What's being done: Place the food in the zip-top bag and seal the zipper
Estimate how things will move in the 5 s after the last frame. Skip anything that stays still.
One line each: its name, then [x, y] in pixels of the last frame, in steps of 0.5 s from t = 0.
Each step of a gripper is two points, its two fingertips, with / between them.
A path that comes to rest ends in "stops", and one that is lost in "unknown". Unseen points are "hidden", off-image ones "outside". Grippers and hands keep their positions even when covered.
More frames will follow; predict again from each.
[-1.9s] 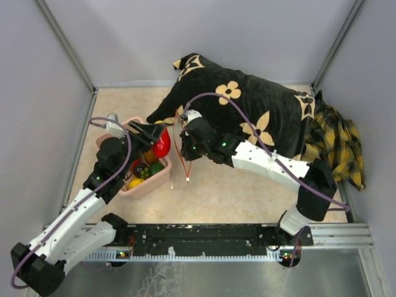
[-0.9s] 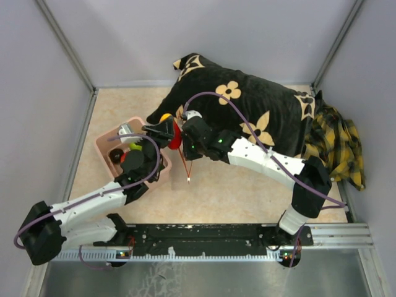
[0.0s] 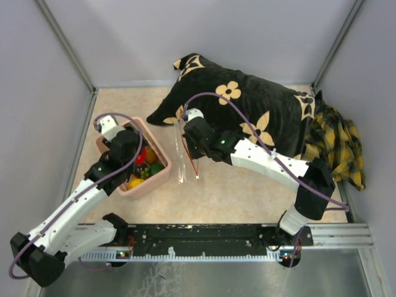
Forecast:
clear zip-top bag with orange zipper: [187, 150] [191, 151] [192, 151] [192, 151] [192, 151] [190, 149] [189, 140] [193, 135] [198, 141] [197, 149] [197, 152]
red and yellow mango: [137, 152] [142, 163] [149, 161] [152, 161] stops
robot's left gripper: [128, 141]/[140, 133] [135, 156]/[147, 149] [134, 155]/[147, 147] [145, 142]/[160, 135] [175, 140]/[187, 133] [178, 142]/[186, 137] [181, 143]/[181, 143] [179, 138]/[179, 138] [187, 146]/[187, 146] [190, 149]/[190, 149] [190, 150]/[190, 150]
robot's right gripper: [190, 151]/[190, 150] [194, 150]/[195, 150] [195, 150]/[196, 150] [195, 150]/[196, 150] [194, 151]/[195, 151] [193, 148]/[193, 148] [204, 138]/[205, 138] [223, 125]/[223, 125] [217, 133]/[222, 130] [205, 134]/[212, 130] [202, 130]/[204, 129]

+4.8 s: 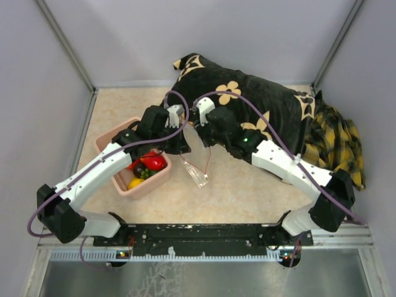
clear zip-top bag with orange zipper: [196, 153] [199, 148] [211, 146] [224, 143] stops
red and yellow mango: [153, 161] [153, 161] [153, 161] [153, 161] [153, 161] [153, 161] [152, 161] [151, 160] [148, 159] [145, 152] [162, 136]
robot's left gripper: [191, 150]/[191, 150] [185, 149]/[185, 149] [190, 148]/[192, 148] [192, 136]/[203, 137] [156, 140]/[173, 138] [136, 165]/[154, 154] [142, 172]/[156, 155] [146, 167]/[156, 153] [146, 167]/[154, 156] [137, 156]/[148, 147] [162, 141]/[170, 138]
robot's right gripper: [199, 134]/[205, 130] [216, 125]/[217, 125] [225, 122]/[225, 122] [227, 121]/[228, 121] [229, 121]/[229, 120] [229, 121]/[229, 120] [228, 121]/[229, 120] [228, 121]/[229, 121] [227, 121]/[228, 121] [226, 122]/[227, 121] [222, 122]/[222, 122]

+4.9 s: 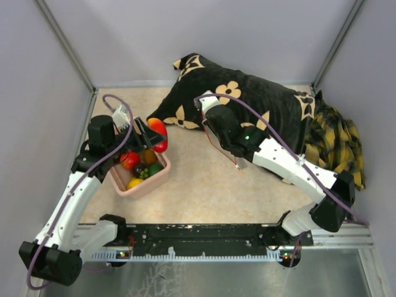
clear zip-top bag with orange zipper: [223, 141] [218, 142] [216, 145] [214, 147] [204, 150] [194, 150] [182, 146] [182, 146] [181, 149] [181, 151] [185, 155]
red and yellow mango: [158, 135] [187, 140] [193, 141] [193, 143] [188, 139] [179, 135] [172, 134] [173, 134] [170, 138] [173, 144] [192, 171]
robot's left gripper: [157, 141]/[166, 137] [187, 145]/[191, 146] [195, 146]/[200, 146] [191, 154]/[199, 151] [188, 148]/[197, 143] [177, 142]/[187, 137] [167, 141]/[179, 135] [169, 142]/[181, 136] [163, 146]/[176, 140] [165, 145]/[178, 140] [166, 144]/[181, 138]
robot's right gripper: [222, 122]/[223, 121] [216, 124]/[217, 124] [212, 127]/[213, 126] [211, 127]/[211, 127] [200, 138]/[201, 138] [190, 138]/[190, 137] [184, 140]/[185, 140] [182, 144]/[183, 144] stops

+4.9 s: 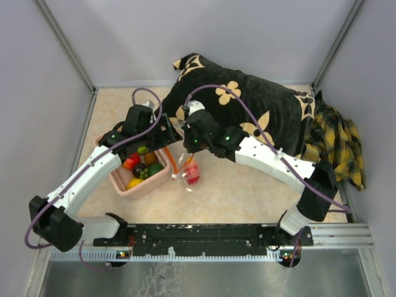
clear zip-top bag with orange zipper: [184, 155] [187, 154] [190, 153] [191, 152] [192, 151] [197, 147] [203, 141] [207, 139] [211, 139] stops
red and yellow mango: [192, 171] [194, 170] [196, 169] [196, 169] [196, 168] [203, 163] [214, 156] [218, 153] [222, 152] stops
robot's left gripper: [166, 144]/[181, 138] [159, 147]/[174, 142] [167, 146]/[180, 142] [175, 148]/[176, 148] [177, 145]/[177, 145] [177, 130]/[177, 130] [182, 139]/[182, 139] [181, 139]/[188, 137] [166, 133]/[181, 129] [133, 142]/[149, 134] [123, 148]/[140, 139]
robot's right gripper: [184, 144]/[185, 144] [188, 142]/[189, 142] [190, 141]/[191, 141] [204, 136]/[205, 136] [206, 140]/[211, 138] [220, 128]/[221, 128] [227, 123]/[227, 122] [224, 126]/[225, 126] [222, 125]/[222, 125] stops

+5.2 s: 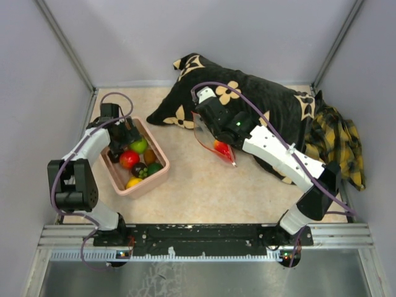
clear zip-top bag with orange zipper: [213, 139] [213, 139] [211, 139] [214, 138] [210, 137] [207, 139] [207, 142] [209, 144] [208, 146] [205, 147] [196, 147]
red and yellow mango: [223, 150] [222, 150] [221, 151] [222, 150] [220, 151] [216, 152] [218, 152] [223, 152] [220, 153] [217, 154] [210, 157]
green apple: [139, 145] [137, 145] [136, 145] [133, 134] [147, 128] [174, 127] [185, 129] [185, 135] [190, 139] [185, 134] [182, 134]
robot's left gripper: [124, 150]/[140, 140] [128, 150]/[143, 141] [129, 150]/[143, 142] [123, 139]/[137, 130] [142, 133]/[154, 127] [171, 131]/[181, 129] [182, 132]/[192, 130] [180, 139]/[193, 137] [185, 141]/[199, 141] [179, 136]/[194, 133] [172, 140]/[188, 137]
robot's right gripper: [220, 126]/[221, 125] [218, 125]/[218, 125] [216, 127]/[217, 126] [221, 126]/[221, 125] [217, 125]/[218, 125] [212, 128]/[212, 127] [210, 129]/[210, 128] [206, 131]/[207, 130] [202, 133]/[202, 133] [198, 136]/[199, 135] [197, 134]/[198, 134]

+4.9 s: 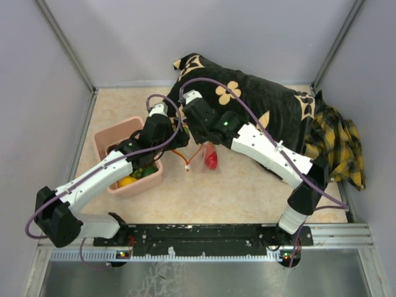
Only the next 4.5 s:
clear zip-top bag with orange zipper: [196, 147] [195, 148] [198, 149] [200, 150] [200, 150] stops
red and yellow mango: [210, 157] [210, 158] [215, 159] [217, 160] [218, 160] stops
green apple: [181, 132] [193, 149] [200, 153] [203, 155] [204, 156] stops
red apple: hidden hidden [127, 159] [127, 159] [127, 159] [127, 159] [128, 158] [128, 152] [128, 143] [138, 129]
robot's left gripper: [171, 140]/[188, 137] [175, 137]/[193, 133] [161, 136]/[181, 132] [127, 151]/[148, 143] [116, 163]/[135, 152] [118, 161]/[136, 151] [121, 163]/[138, 153] [120, 157]/[135, 149] [121, 148]/[136, 140] [138, 134]/[150, 128]

